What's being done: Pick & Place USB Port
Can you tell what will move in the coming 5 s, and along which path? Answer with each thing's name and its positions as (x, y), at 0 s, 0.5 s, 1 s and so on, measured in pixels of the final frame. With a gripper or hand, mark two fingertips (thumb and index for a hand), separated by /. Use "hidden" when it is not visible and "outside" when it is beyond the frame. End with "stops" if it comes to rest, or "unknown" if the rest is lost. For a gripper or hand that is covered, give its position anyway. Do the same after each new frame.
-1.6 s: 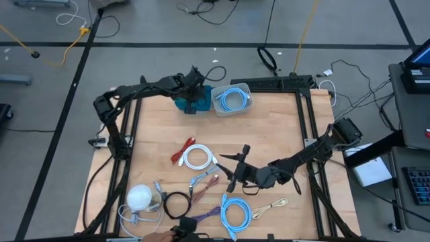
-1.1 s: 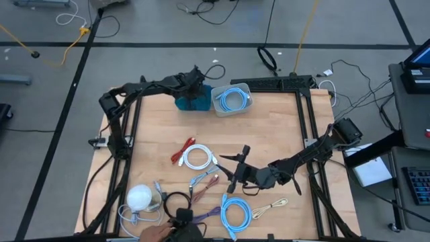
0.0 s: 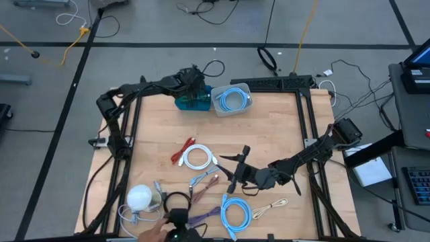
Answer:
beige bundled cable: (269, 208) (269, 208) (269, 208) (269, 208) (269, 208) (271, 209) (269, 210) (269, 209) (265, 191) (221, 167) (204, 156)
robot's left gripper: (192, 82)/(194, 90) (203, 106)/(201, 116) (189, 151)/(186, 162) (188, 151)/(186, 161) (188, 151)/(186, 162) (188, 151)/(186, 161) (187, 151)/(185, 161) (188, 150)/(186, 161) (190, 141)/(191, 152) (192, 143)/(191, 154) (195, 145)/(193, 157)
robot's right gripper: (216, 164)/(219, 156) (219, 166)/(222, 158) (236, 185)/(237, 177) (262, 211)/(263, 204) (270, 206)/(273, 199) (268, 209)/(270, 202) (271, 210)/(273, 203) (274, 200)/(274, 200) (256, 164)/(256, 164) (220, 165)/(220, 165) (211, 158)/(211, 158)

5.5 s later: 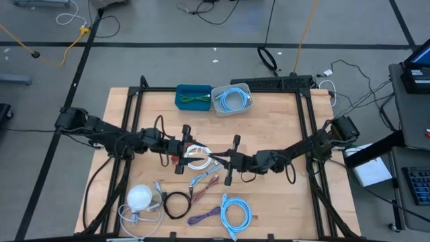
beige bundled cable: (201, 152) (199, 150) (201, 143) (201, 119) (197, 92) (191, 91) (192, 97) (194, 98) stops
hand on the left: outside outside outside outside outside (165, 239)/(167, 232) (168, 236)/(171, 229) (171, 234)/(173, 226) (171, 232)/(173, 224) outside outside
robot's left gripper: (207, 147)/(205, 159) (208, 149)/(207, 153) (209, 142)/(209, 143) (201, 114)/(201, 114) (192, 86)/(192, 86) (188, 94)/(188, 94) (196, 93)/(196, 93) (195, 96)/(195, 96) (193, 96)/(193, 98) (194, 89)/(194, 96) (196, 106)/(195, 112)
robot's right gripper: (209, 154)/(209, 154) (209, 153)/(209, 153) (208, 159)/(210, 152) (213, 172)/(218, 155) (220, 183)/(224, 168) (221, 183)/(225, 168) (220, 181)/(224, 166) stops

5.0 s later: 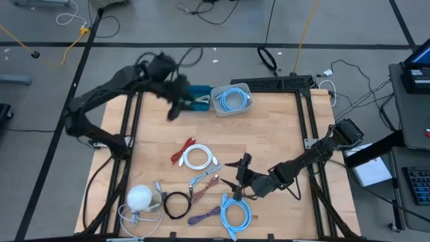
large blue coiled cable: (235, 215) (235, 215) (235, 215) (235, 215) (235, 215) (235, 215) (235, 212) (237, 178) (239, 117) (233, 105) (230, 97)
robot's left gripper: (196, 106)/(195, 112) (183, 145)/(183, 152) (185, 156)/(185, 163) (185, 159)/(184, 166) (185, 159)/(184, 166) (184, 161)/(183, 168) (184, 160)/(183, 168) (185, 160)/(184, 167) (185, 157)/(185, 164) (185, 160)/(184, 168) (185, 160)/(184, 168)
robot's right gripper: (220, 178)/(224, 164) (219, 170)/(224, 157) (219, 161)/(225, 150) (235, 205)/(235, 193) (242, 205)/(247, 194) (240, 206)/(244, 197) (244, 199)/(244, 199) (244, 167)/(244, 167) (260, 100)/(260, 99) (243, 94)/(244, 94) (244, 95)/(245, 95)

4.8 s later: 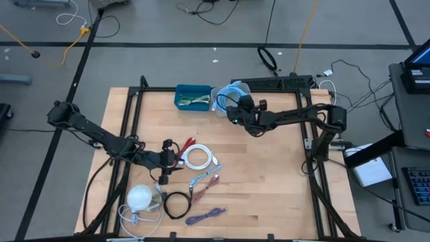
red bundled cable: (183, 151) (183, 151) (183, 151) (183, 151) (183, 151) (183, 151) (183, 151) (183, 151) (183, 151) (183, 151) (188, 133)
robot's left gripper: (185, 161)/(184, 168) (185, 160)/(184, 168) (185, 160)/(184, 168) (185, 160)/(184, 168) (184, 161)/(184, 169) (184, 163)/(183, 170) (181, 160)/(181, 167) (180, 157)/(180, 164) (174, 143)/(176, 150) (179, 144)/(180, 150) (181, 148)/(182, 154)
robot's right gripper: (243, 96)/(243, 96) (243, 95)/(243, 95) (247, 95)/(248, 95) (242, 98)/(244, 97) (235, 95)/(241, 93) (221, 137)/(225, 131) (217, 156)/(221, 150) (213, 153)/(218, 148) (212, 152)/(217, 148) (210, 158)/(214, 153) (210, 160)/(214, 154)

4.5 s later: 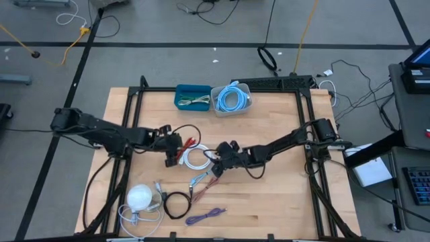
red bundled cable: (183, 151) (188, 133) (193, 115) (195, 98) (183, 86) (191, 97) stops
white coiled cable: (198, 157) (199, 160) (201, 163) stops
hand on the left: outside outside outside outside (146, 239)/(150, 233) (160, 234)/(166, 227) outside outside outside outside outside
robot's left gripper: (179, 144)/(180, 150) (181, 148)/(182, 154) (183, 137)/(184, 138) (190, 86)/(190, 86) (181, 87)/(182, 88) (191, 93)/(191, 94) (190, 87)/(191, 93) (200, 92)/(201, 99) (194, 140)/(191, 149) (184, 159)/(181, 168) (182, 161)/(180, 170)
robot's right gripper: (210, 158)/(214, 153) (210, 160)/(214, 154) (209, 164)/(213, 158) (208, 174)/(210, 167) (208, 175)/(211, 168) (208, 175)/(211, 168) (208, 175)/(211, 168) (209, 196)/(209, 187) (226, 222)/(224, 213) (216, 208)/(215, 199) (212, 219)/(211, 210)

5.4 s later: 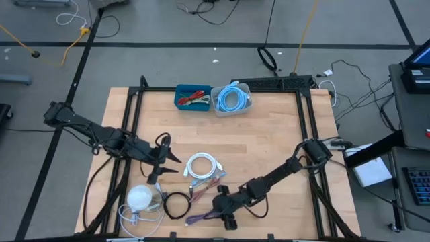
purple bundled cable: (204, 217) (197, 198) (190, 179) (195, 116) (193, 97) stops
robot's left gripper: (181, 163)/(178, 172) (181, 164)/(178, 173) (180, 165)/(177, 174) (177, 172)/(173, 182) (175, 174)/(172, 184) (175, 175)/(172, 184) (174, 177)/(170, 186) stops
robot's right gripper: (215, 217)/(214, 209) (215, 204)/(215, 203) (203, 177)/(203, 176) (206, 114)/(206, 113) (206, 98)/(206, 98) (193, 99)/(193, 99) (200, 92)/(200, 91) (199, 93)/(200, 92) (195, 104)/(198, 98) (196, 160)/(197, 152) (209, 192)/(208, 184)

